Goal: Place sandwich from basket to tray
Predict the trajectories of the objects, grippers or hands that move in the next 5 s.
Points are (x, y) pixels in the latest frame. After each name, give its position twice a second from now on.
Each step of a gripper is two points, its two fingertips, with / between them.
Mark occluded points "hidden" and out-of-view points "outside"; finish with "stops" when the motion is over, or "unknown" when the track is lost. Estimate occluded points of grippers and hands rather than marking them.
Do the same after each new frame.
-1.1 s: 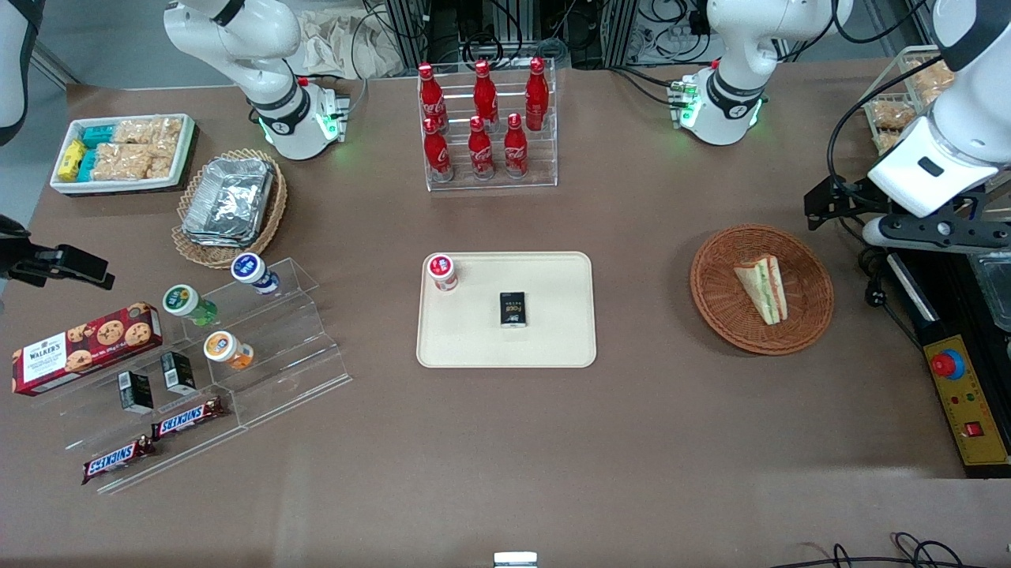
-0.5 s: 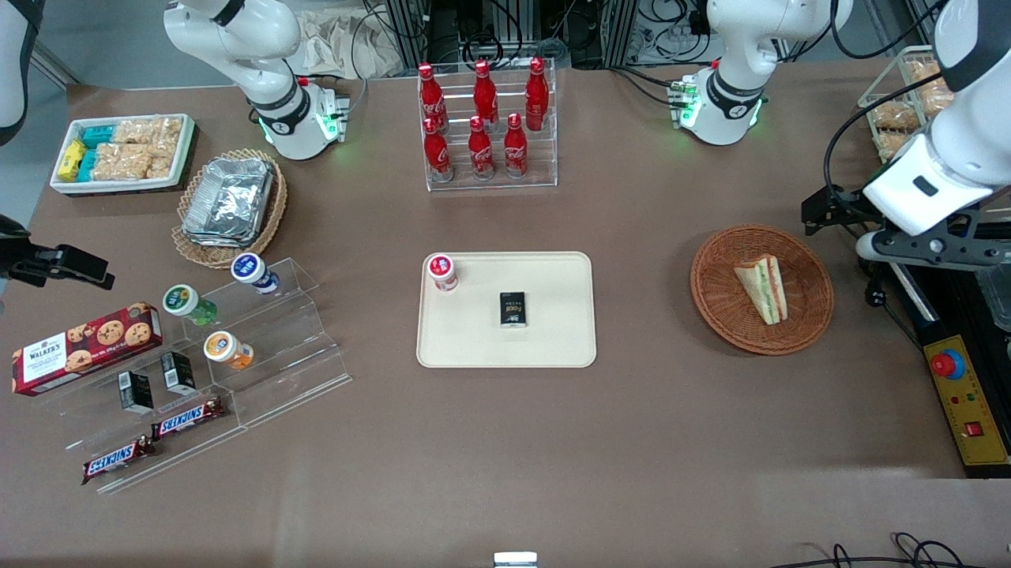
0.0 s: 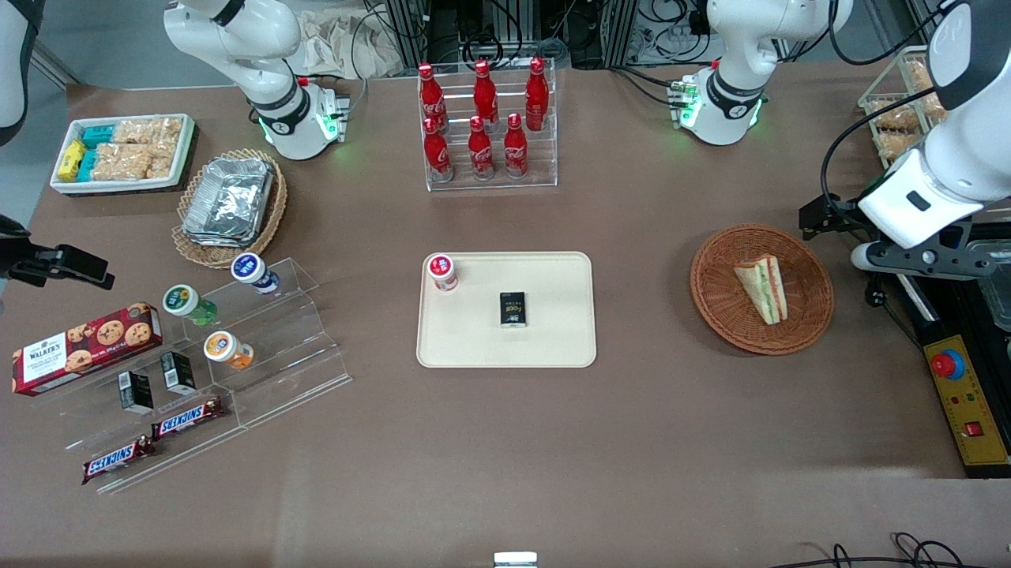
wrapped triangular sandwich: (763, 289) (763, 289) (763, 289) (763, 289) (768, 286) (785, 277) (803, 268) (808, 259) (727, 258) (629, 271) (580, 290)
gripper: (805, 236)/(870, 242) (786, 256)/(847, 262) (761, 267)/(808, 253) (752, 279)/(790, 262) (748, 291)/(782, 274) (752, 290)/(765, 282) (776, 279)/(785, 276) (810, 244)/(822, 242) (710, 239)/(723, 237) (610, 252)/(622, 251) (559, 277)/(569, 277)

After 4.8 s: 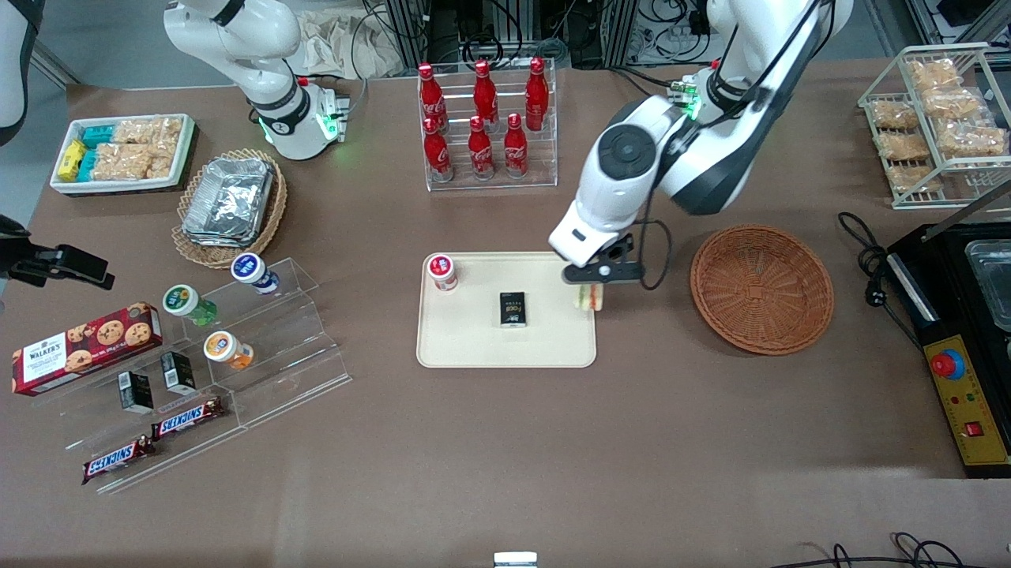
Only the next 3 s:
wrapped triangular sandwich: (589, 282) (571, 297) stops
gripper: (578, 265)/(589, 265) (556, 289)/(565, 289) (560, 298)/(571, 298) (546, 302)/(584, 298) (550, 318)/(594, 310) (572, 298)/(622, 281) (690, 250)/(750, 236)

